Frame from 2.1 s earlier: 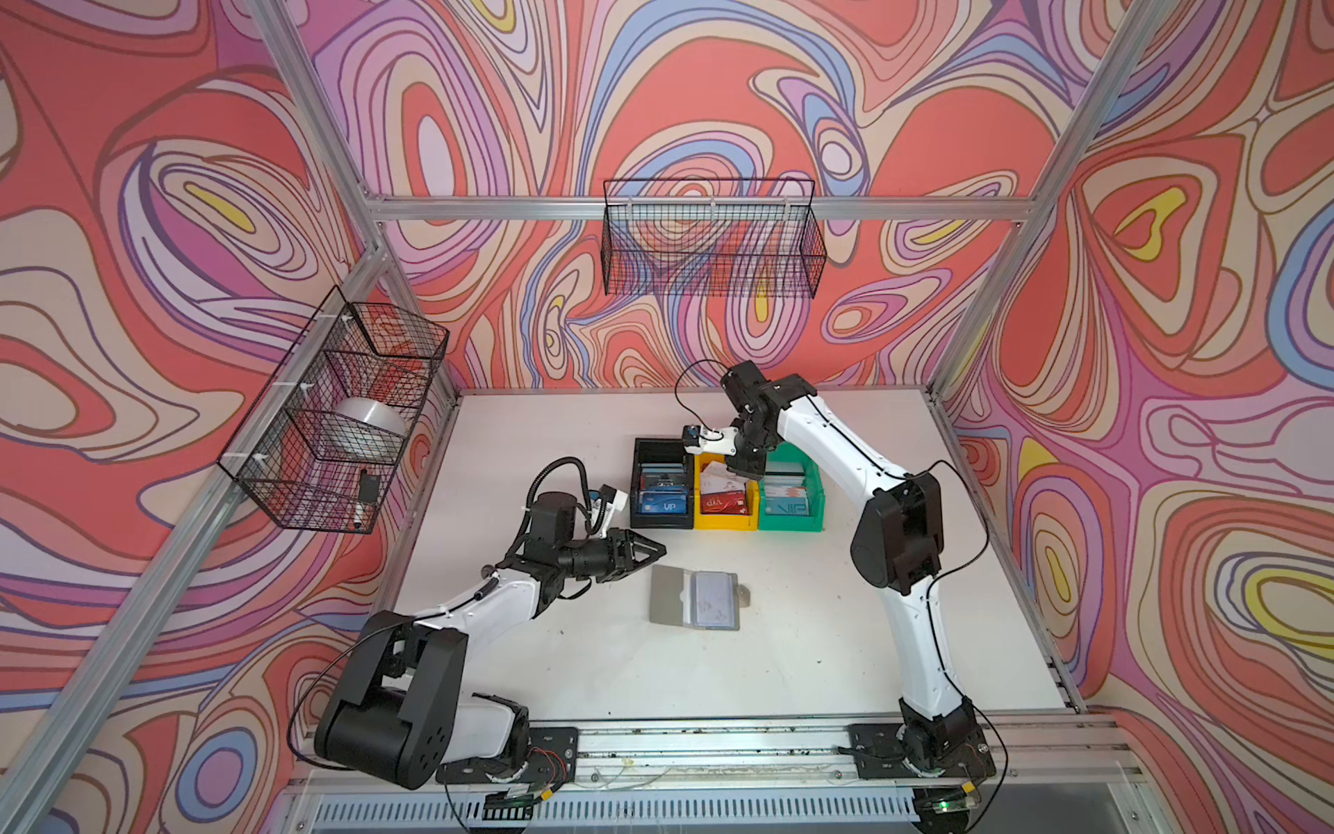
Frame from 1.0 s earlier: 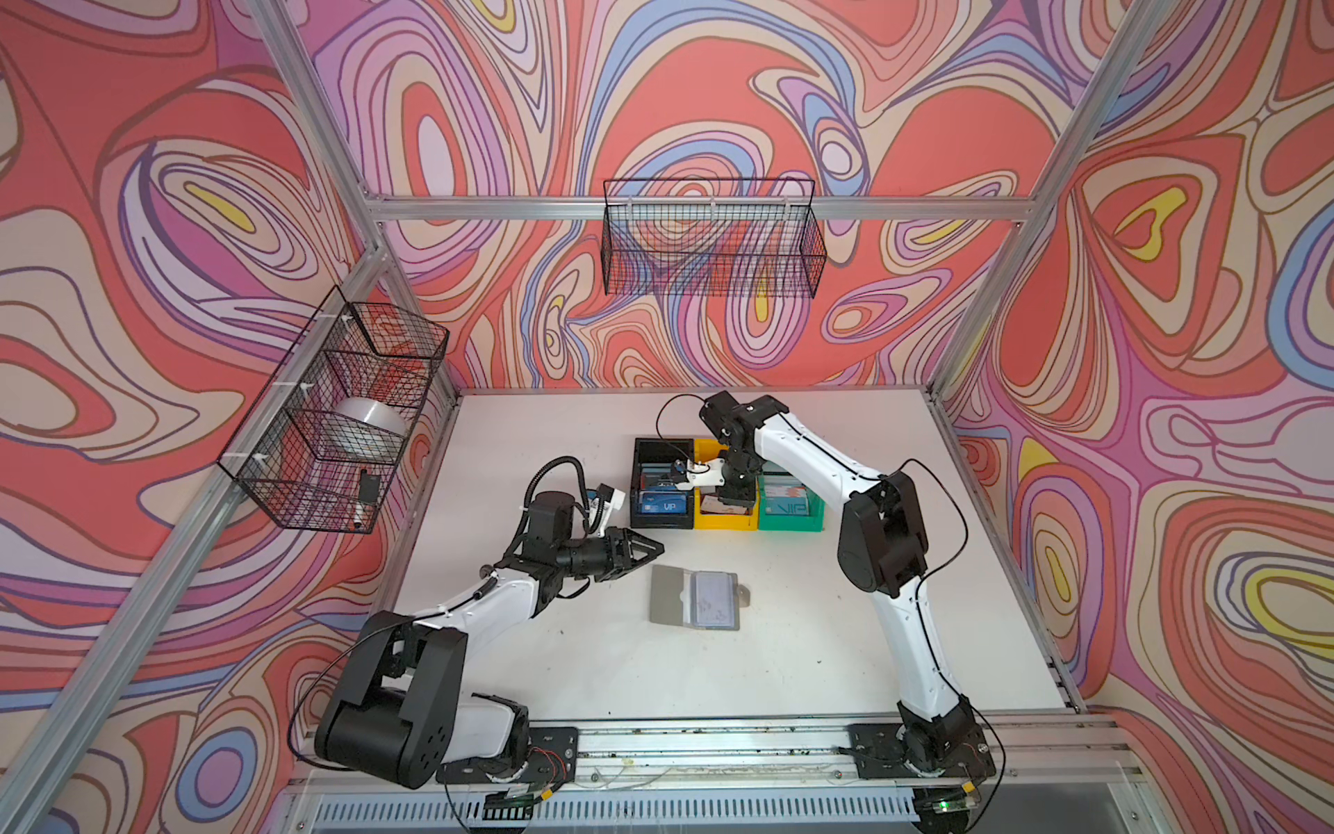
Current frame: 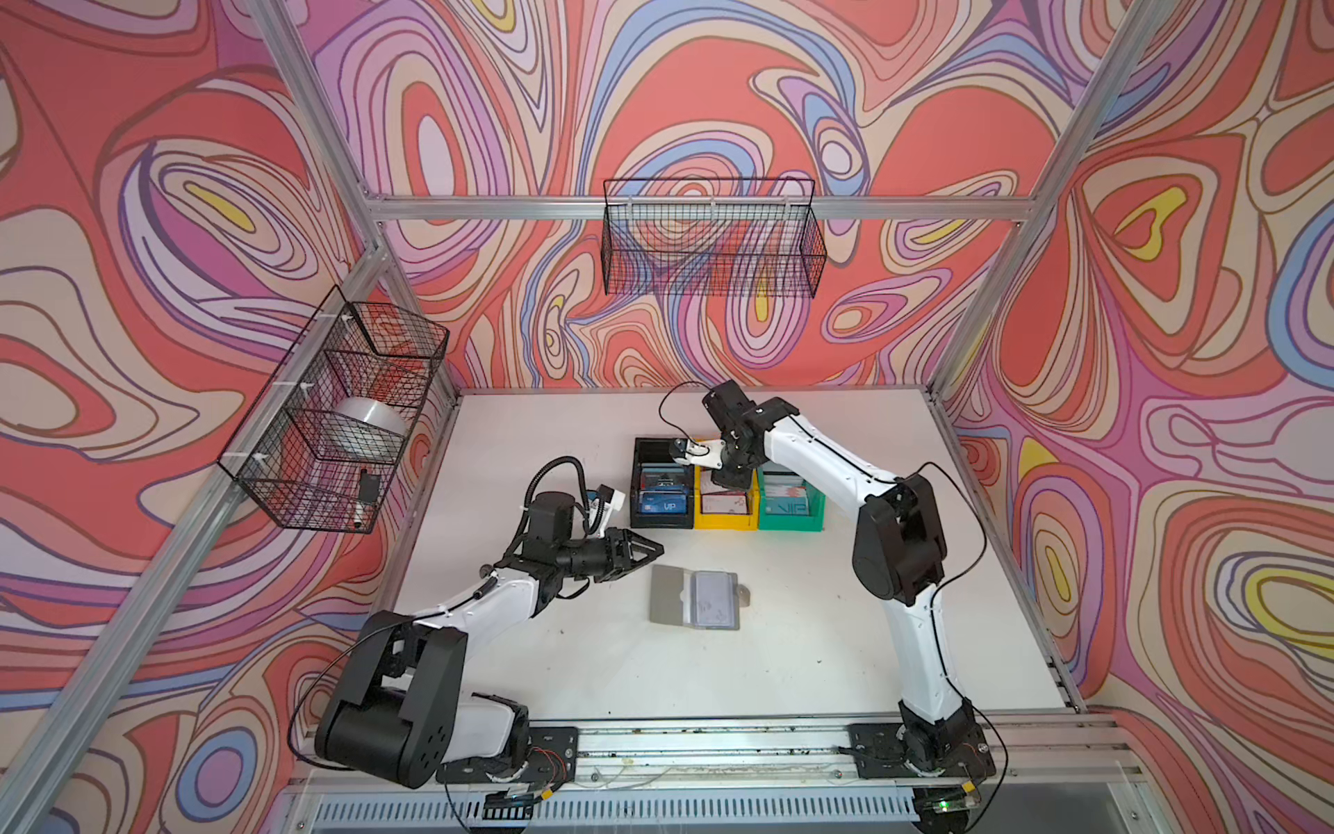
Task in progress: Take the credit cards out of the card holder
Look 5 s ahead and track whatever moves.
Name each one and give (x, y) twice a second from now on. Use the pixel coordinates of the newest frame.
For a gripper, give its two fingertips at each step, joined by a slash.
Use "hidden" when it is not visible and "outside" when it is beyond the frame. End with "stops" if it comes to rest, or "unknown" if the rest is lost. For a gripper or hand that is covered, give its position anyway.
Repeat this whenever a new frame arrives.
robot's left gripper: (656, 555)/(662, 551) (664, 579)/(671, 575) (670, 601)/(678, 596) (663, 607)/(672, 602) (664, 608)/(672, 602) (664, 607)/(672, 602) stops
robot's right gripper: (722, 483)/(725, 467) (725, 517)/(731, 511) (724, 585)/(729, 584) (717, 590)/(724, 589) (717, 585)/(725, 584) (715, 585)/(723, 584) (712, 585)/(719, 584) (703, 589)/(710, 588) (714, 578)/(721, 577) stops

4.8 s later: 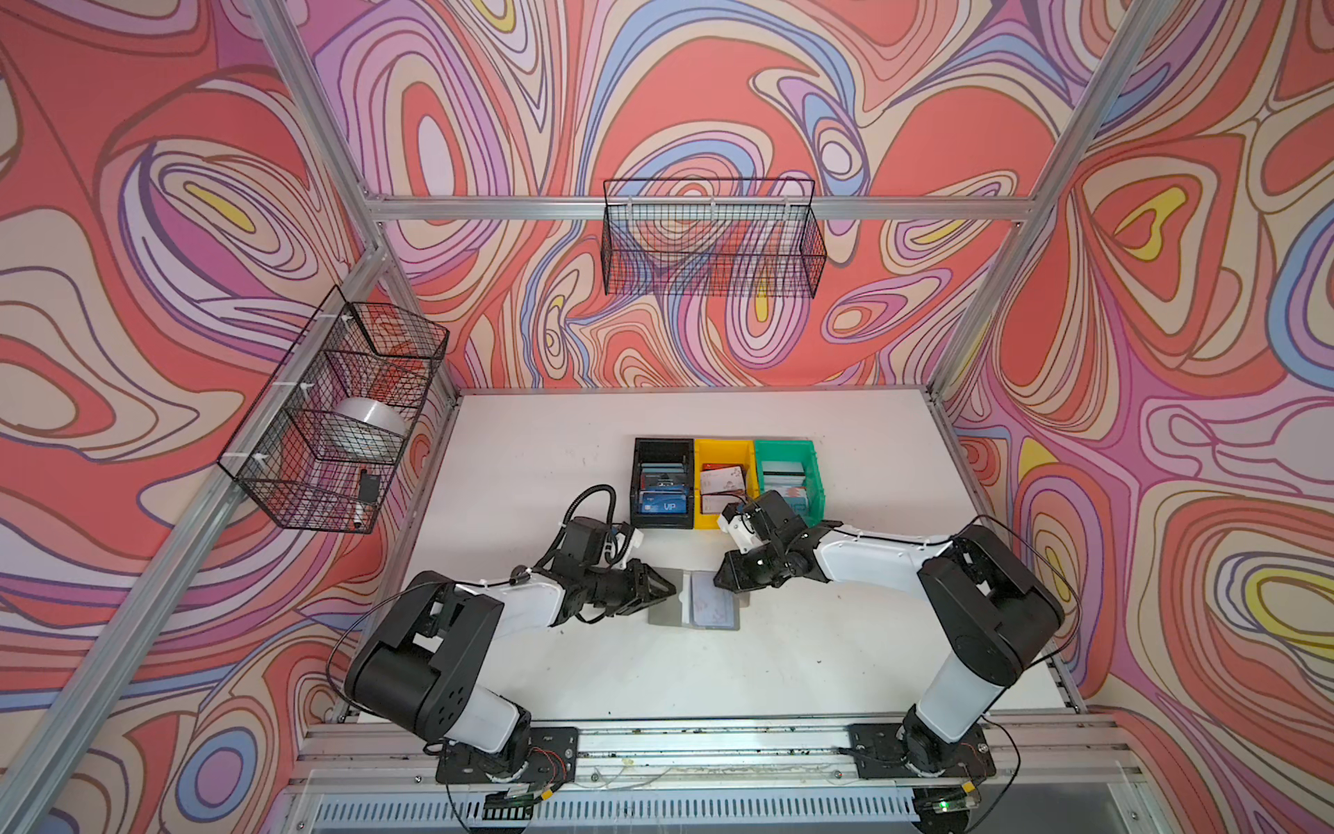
robot's right gripper: (715, 583)/(722, 582) (715, 583)/(721, 582) (714, 584)/(721, 583) (704, 581)/(710, 580) (687, 584)/(692, 583) (684, 591)/(688, 591) (686, 595)/(691, 594) (693, 588)/(698, 587) (707, 596)/(711, 595) stops

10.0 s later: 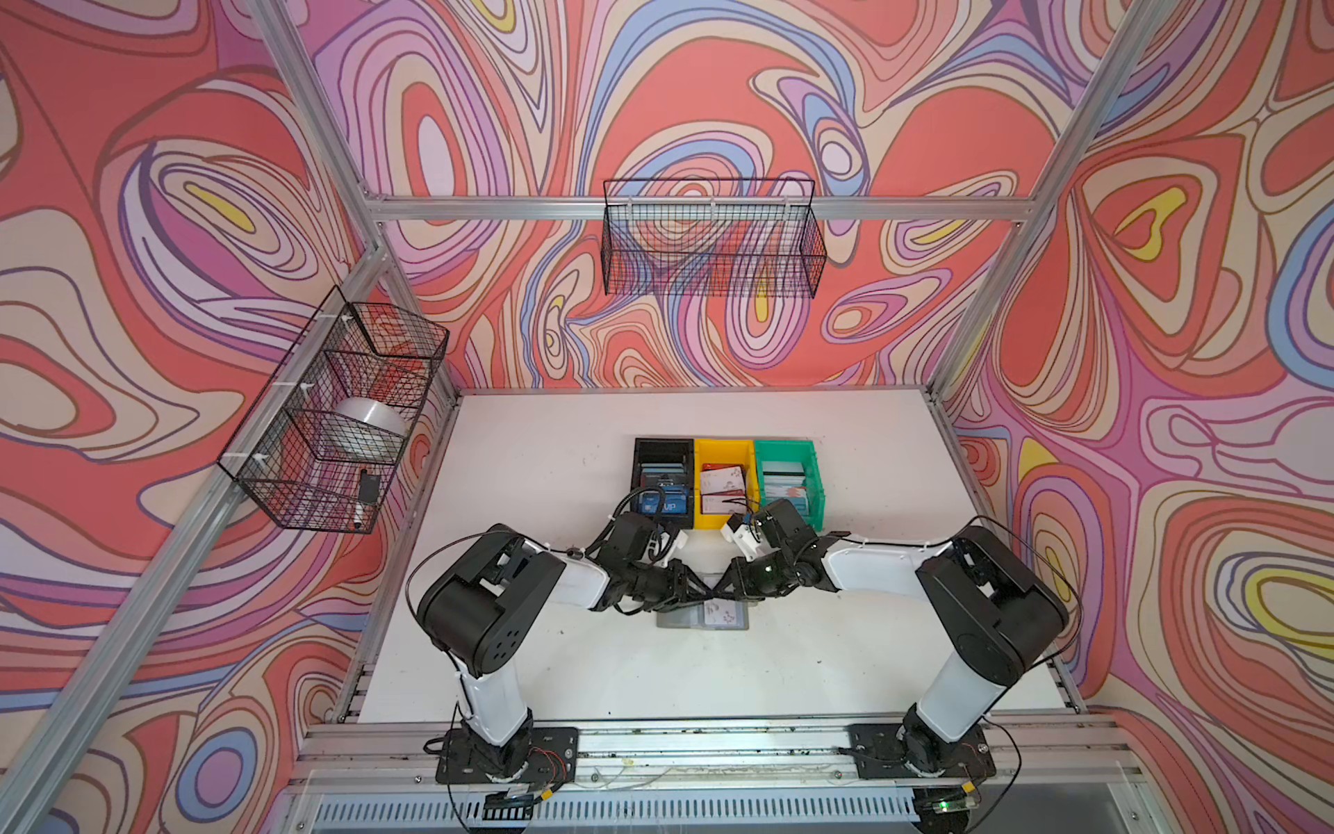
robot's right gripper: (715, 594)/(718, 594) (717, 593)/(721, 593) (744, 598)/(748, 598) (742, 598)/(746, 598) (737, 595)/(741, 595) stops

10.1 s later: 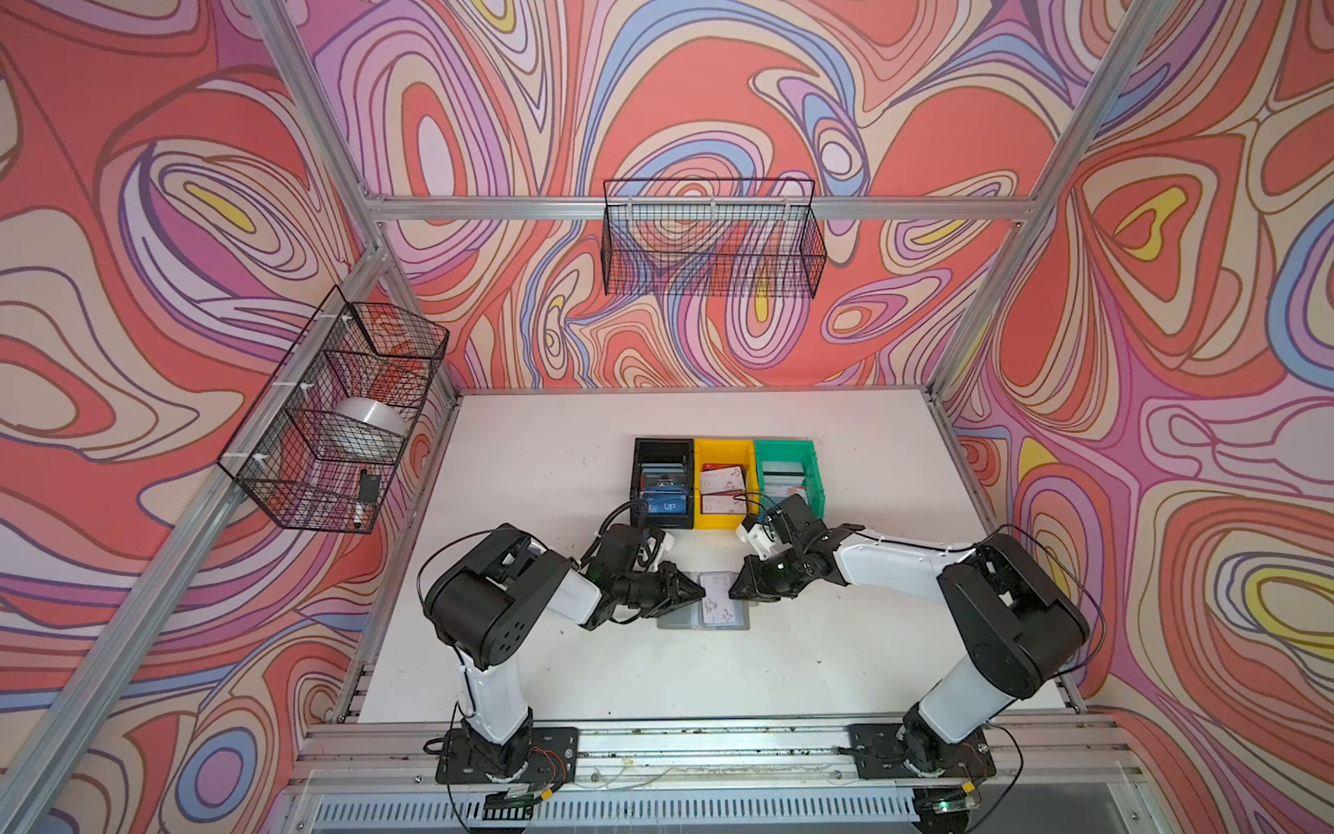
white patterned card: (717, 598) (717, 598) (717, 598) (711, 579) (706, 559) (700, 540) (702, 533) (703, 527) (705, 521) (707, 517) (702, 507)
robot's left gripper: (701, 597)/(704, 595) (706, 594)/(708, 592) (706, 594)/(706, 594) (690, 594)/(690, 594) (685, 548)/(685, 548) (690, 534)/(690, 534) (695, 514)/(695, 514) (693, 515)/(693, 515) (694, 515)/(694, 515) (695, 513)/(695, 513) (683, 530)/(690, 526)
robot's right gripper: (730, 595)/(734, 596) (729, 597)/(732, 598) (729, 598)/(732, 598) (728, 598)/(731, 599) (728, 555)/(732, 556) (723, 515)/(725, 516) (722, 527)/(724, 530) (717, 523)/(719, 527) (716, 518)/(717, 520) (715, 514)/(715, 515) (712, 504)/(712, 505)

